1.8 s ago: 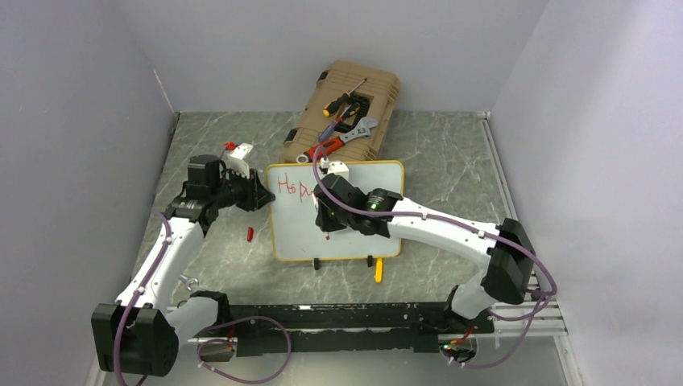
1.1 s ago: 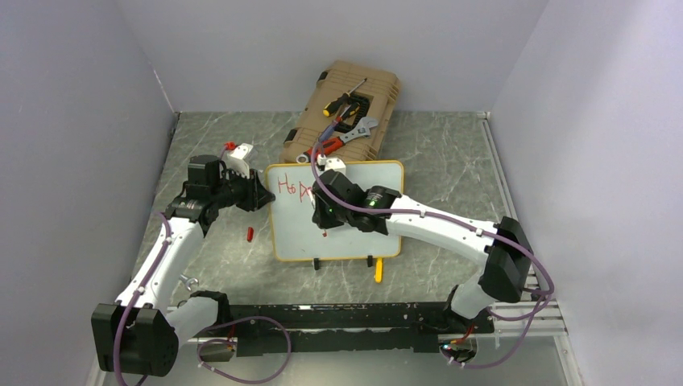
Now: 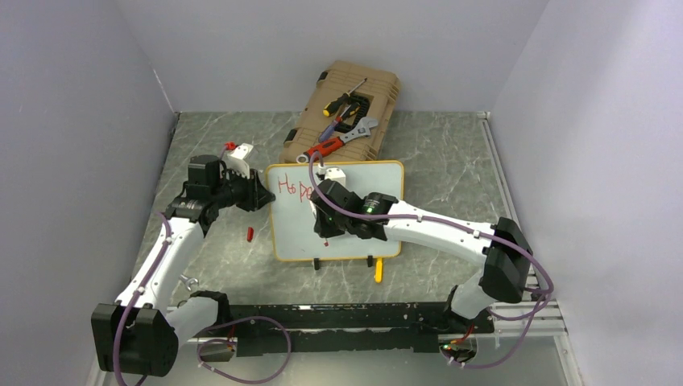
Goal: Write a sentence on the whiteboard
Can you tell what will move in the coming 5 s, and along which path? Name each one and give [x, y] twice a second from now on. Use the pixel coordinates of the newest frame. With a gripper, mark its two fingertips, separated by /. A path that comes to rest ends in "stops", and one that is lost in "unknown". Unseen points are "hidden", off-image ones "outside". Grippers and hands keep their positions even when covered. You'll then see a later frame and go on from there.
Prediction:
white marker with red end: [318, 222] [324, 215] [338, 207] [340, 205] [339, 210] [338, 223] [336, 217] [335, 211] [345, 211] [346, 212] [345, 218]
robot's right gripper: [318, 228]/[320, 228] [324, 221]/[326, 221] [337, 213]/[340, 212] [340, 210]/[342, 210] [339, 218]/[341, 217] [338, 229]/[340, 228] [333, 217]/[335, 217] [336, 218]/[338, 217] [344, 217]/[346, 217] [345, 218]/[347, 218] [345, 225]/[347, 225]

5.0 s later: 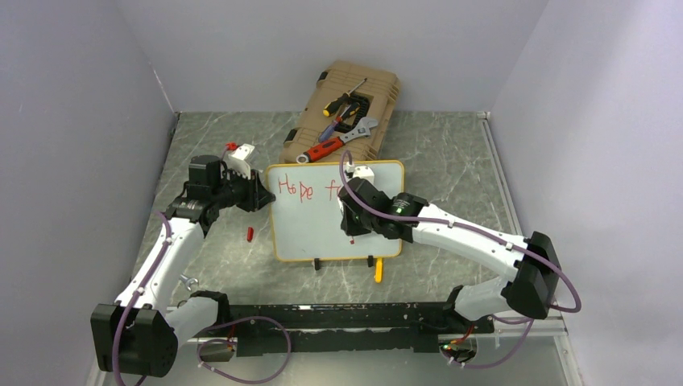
white marker with red end: [345, 219] [349, 212] [349, 208] [353, 207] [354, 216] [354, 216] [354, 208] [359, 207] [367, 209] [373, 209] [377, 208]
robot's right gripper: [345, 225]/[347, 225] [352, 221]/[354, 221] [348, 213]/[350, 213] [353, 213]/[355, 212] [354, 222]/[357, 221] [354, 223]/[356, 222] [354, 213]/[356, 212] [358, 214]/[360, 213] [367, 211]/[369, 211] [371, 216]/[373, 216] [377, 213]/[379, 213]

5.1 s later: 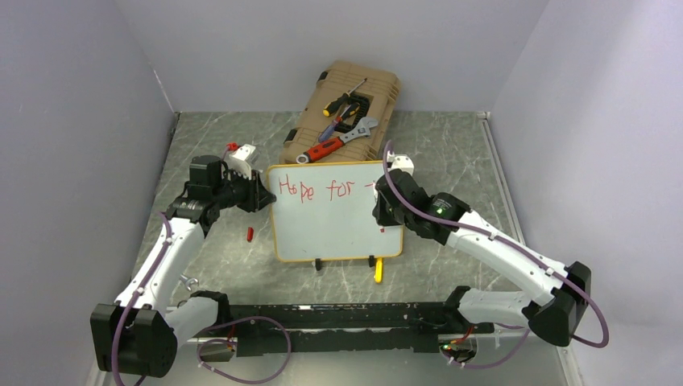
white marker with red end: [378, 207] [374, 204] [374, 219] [379, 207] [381, 206] [380, 214] [380, 206] [385, 213] [388, 215] [391, 210] [393, 206]
robot's right gripper: [377, 212]/[379, 212] [373, 210]/[375, 210] [373, 226]/[375, 226] [378, 211]/[380, 211] [380, 206]/[382, 206] [378, 224]/[381, 224] [380, 211]/[383, 211] [385, 220]/[387, 220] [387, 220]/[389, 220] [390, 215]/[393, 215] [393, 209]/[396, 210]

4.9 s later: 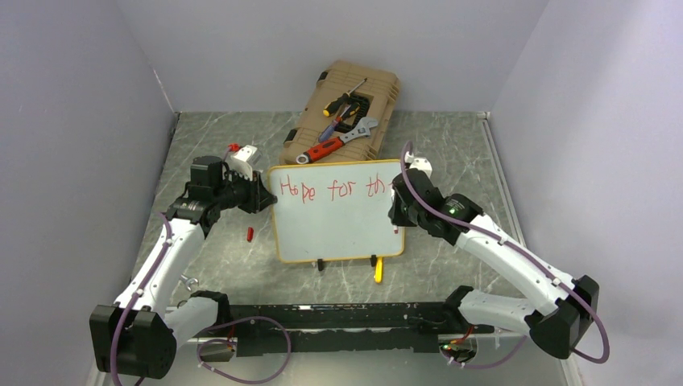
white marker with red end: [394, 208] [392, 202] [391, 215] [395, 218] [387, 217] [366, 223] [341, 231] [321, 237] [306, 241] stops
robot's right gripper: [393, 213]/[395, 213] [391, 207]/[393, 207] [388, 223]/[390, 224] [395, 224]/[397, 224] [391, 219]/[393, 218] [365, 229]/[367, 229] [340, 237]/[342, 236] [320, 246]/[322, 245] [306, 245]/[308, 244] stops

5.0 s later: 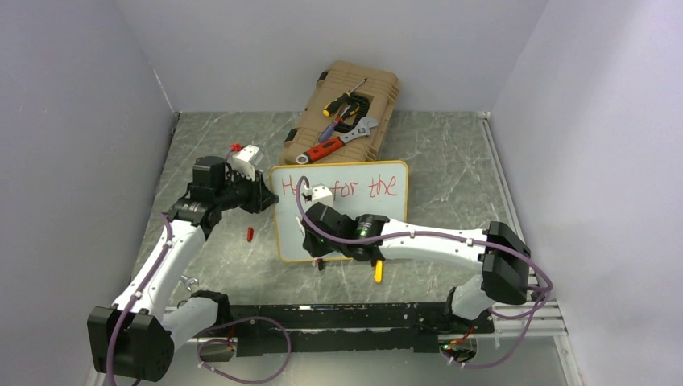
white marker with red end: [306, 239] [308, 240] [311, 241] [311, 248] [311, 247] [312, 245] [314, 248] [314, 251] [311, 248] [317, 247] [320, 252]
robot's right gripper: [306, 244]/[308, 244] [307, 245]/[309, 245] [311, 247]/[313, 246] [311, 257]/[313, 256] [312, 256]/[314, 256] [312, 253]/[314, 252] [315, 255]/[317, 255] [315, 260]/[317, 259] [311, 255]/[313, 254] [318, 255]/[320, 254] [323, 259]/[325, 258]

